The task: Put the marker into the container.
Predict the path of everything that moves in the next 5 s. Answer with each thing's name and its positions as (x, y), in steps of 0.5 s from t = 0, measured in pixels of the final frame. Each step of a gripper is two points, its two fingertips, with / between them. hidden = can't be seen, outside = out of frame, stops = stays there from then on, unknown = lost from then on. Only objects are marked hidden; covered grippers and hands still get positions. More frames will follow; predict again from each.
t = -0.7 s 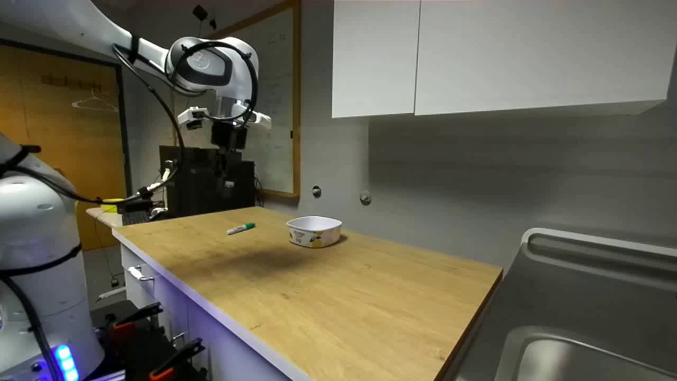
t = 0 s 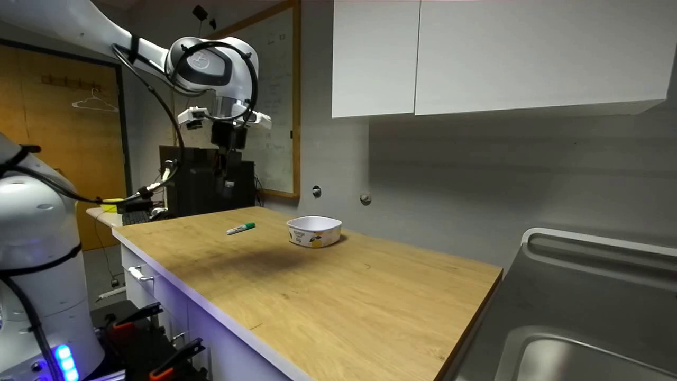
gripper: (227, 196)/(218, 191) (229, 195)/(219, 192) (221, 204)/(208, 205) (204, 214)/(189, 217) (203, 211)/(187, 214) (215, 213)/(201, 214) (221, 205)/(206, 206) (223, 207)/(206, 207) (240, 210)/(222, 211) (255, 229)/(237, 229) (255, 232)/(246, 232)

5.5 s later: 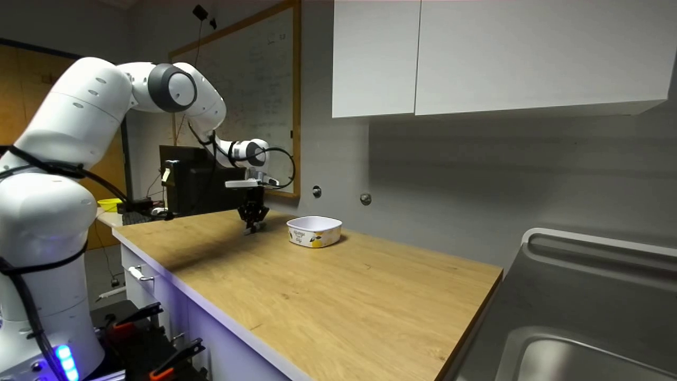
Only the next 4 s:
green-capped marker: (252, 229) (250, 223) (248, 207) (257, 191) (277, 184) (293, 194) (309, 204) (317, 217) (317, 224)
gripper: (254, 230)/(250, 230) (252, 228)/(248, 228) (242, 209)/(239, 209) (257, 191)/(253, 192) (276, 185)/(273, 186) (294, 190)/(291, 191) (309, 204)/(305, 204) (315, 220)/(312, 220) (316, 228)/(310, 229)

